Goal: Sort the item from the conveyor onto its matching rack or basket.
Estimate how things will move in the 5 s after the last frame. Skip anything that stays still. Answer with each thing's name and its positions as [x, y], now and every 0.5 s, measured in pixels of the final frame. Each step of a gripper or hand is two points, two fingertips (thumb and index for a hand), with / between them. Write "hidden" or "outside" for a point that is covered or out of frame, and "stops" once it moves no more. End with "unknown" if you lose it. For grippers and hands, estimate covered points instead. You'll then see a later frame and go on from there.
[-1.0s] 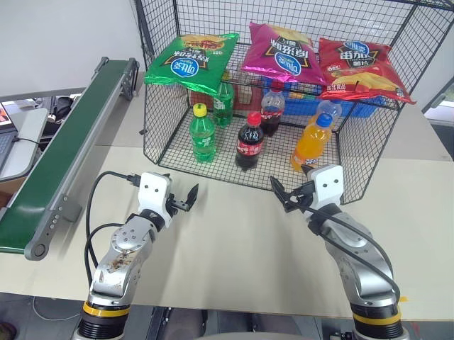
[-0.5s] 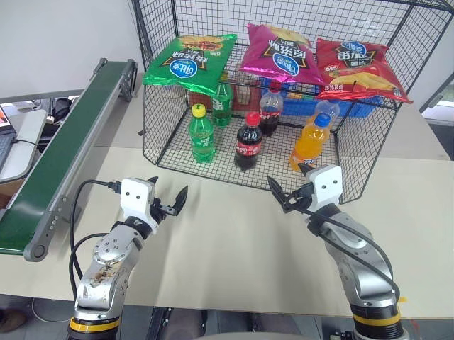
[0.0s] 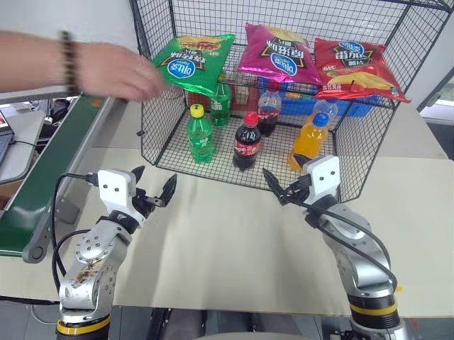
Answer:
green soda bottle with yellow cap: [201, 135] [135, 84] [54, 22] [91, 55] [75, 69] [60, 89] [40, 113] [18, 146] [22, 170] [106, 135] [201, 132]
left gripper: [144, 166]/[176, 174] [147, 159]/[180, 170] [132, 167]/[165, 175] [109, 181]/[144, 183] [65, 178]/[106, 177] [1, 177]/[44, 170] [0, 169]/[36, 165] [0, 157]/[29, 154] [17, 153]/[39, 154] [104, 132]/[137, 140] [194, 130]/[219, 137]
right gripper: [262, 169]/[294, 155] [256, 163]/[287, 148] [248, 164]/[277, 148] [238, 166]/[265, 147] [228, 161]/[254, 138] [190, 162]/[201, 124] [176, 148]/[188, 108] [172, 141]/[184, 100] [177, 142]/[193, 102] [209, 160]/[226, 125] [216, 154]/[243, 128]
human hand with bead bracelet: [157, 85]/[170, 87] [193, 108]/[204, 111] outside [77, 30]/[85, 30] outside outside outside outside outside outside outside

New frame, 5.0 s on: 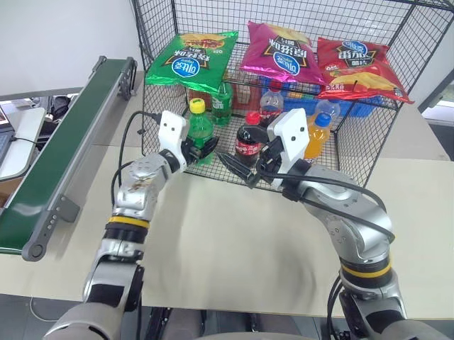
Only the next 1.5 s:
green soda bottle with yellow cap: [201, 132] [210, 135] [207, 137] [206, 137]
left gripper: [194, 130]/[219, 137] [204, 131]/[226, 137] [181, 140]/[207, 153] [162, 151]/[187, 171]
right gripper: [216, 154]/[243, 128] [219, 152]/[248, 128] [226, 155]/[253, 131] [234, 158]/[259, 133]

